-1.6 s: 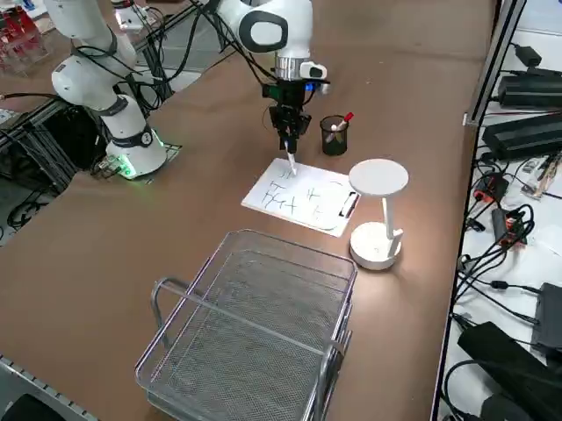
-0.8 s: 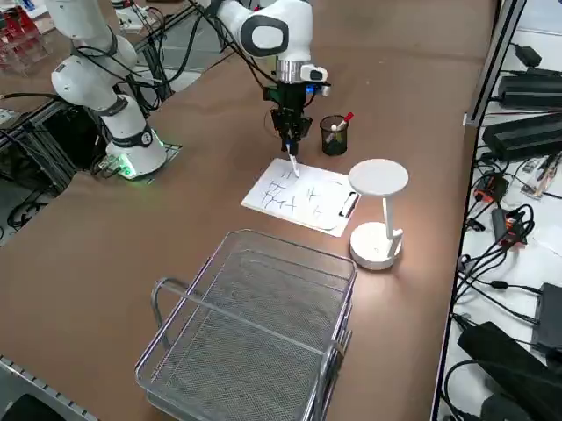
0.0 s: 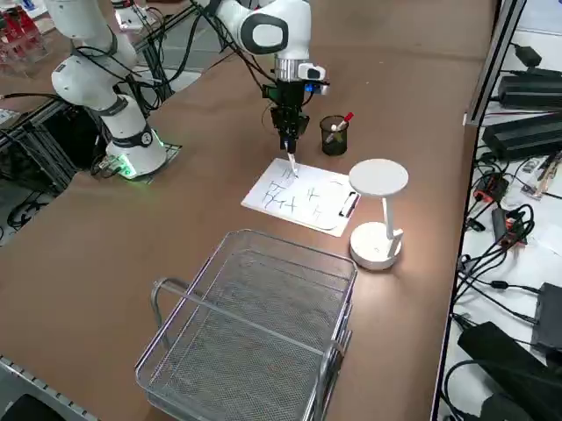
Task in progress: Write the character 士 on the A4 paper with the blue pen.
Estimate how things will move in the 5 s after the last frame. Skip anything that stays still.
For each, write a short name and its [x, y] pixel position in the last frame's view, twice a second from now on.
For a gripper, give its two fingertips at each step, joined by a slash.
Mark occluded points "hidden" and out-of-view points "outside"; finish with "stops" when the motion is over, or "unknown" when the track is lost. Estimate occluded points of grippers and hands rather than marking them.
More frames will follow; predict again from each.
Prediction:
white pen with blue end: [291, 159] [287, 157] [284, 155] [282, 153] [285, 151] [294, 139] [305, 122] [315, 108] [324, 95] [327, 100] [327, 107]
gripper: [290, 153]/[286, 151] [285, 149]/[281, 147] [282, 148]/[278, 146] [280, 147]/[276, 145] [283, 145]/[279, 143] [292, 134]/[288, 133] [300, 115]/[297, 113] [311, 94]/[309, 91] [317, 86]/[316, 83] [320, 90]/[320, 86] [321, 101]/[321, 97]

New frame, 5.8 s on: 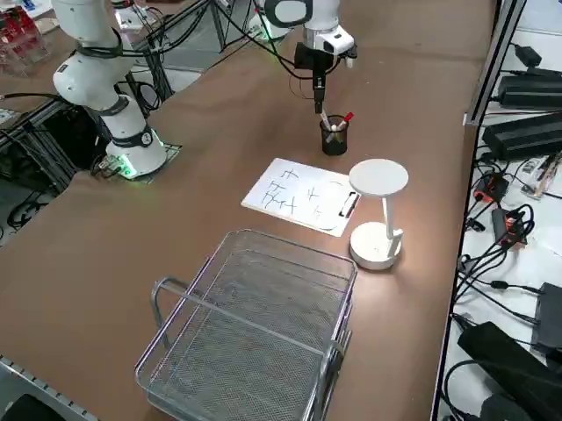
white pen with blue end: [325, 120] [327, 124] [329, 126] stops
gripper: [318, 112]/[318, 108] [321, 116]/[321, 112] [324, 121]/[324, 117] [326, 126]/[326, 122] [324, 131]/[325, 123] [326, 133]/[326, 116] [326, 111]/[328, 94] [311, 86]/[318, 69] [289, 75]/[303, 56] [262, 48]/[283, 29] [254, 32]/[276, 13]

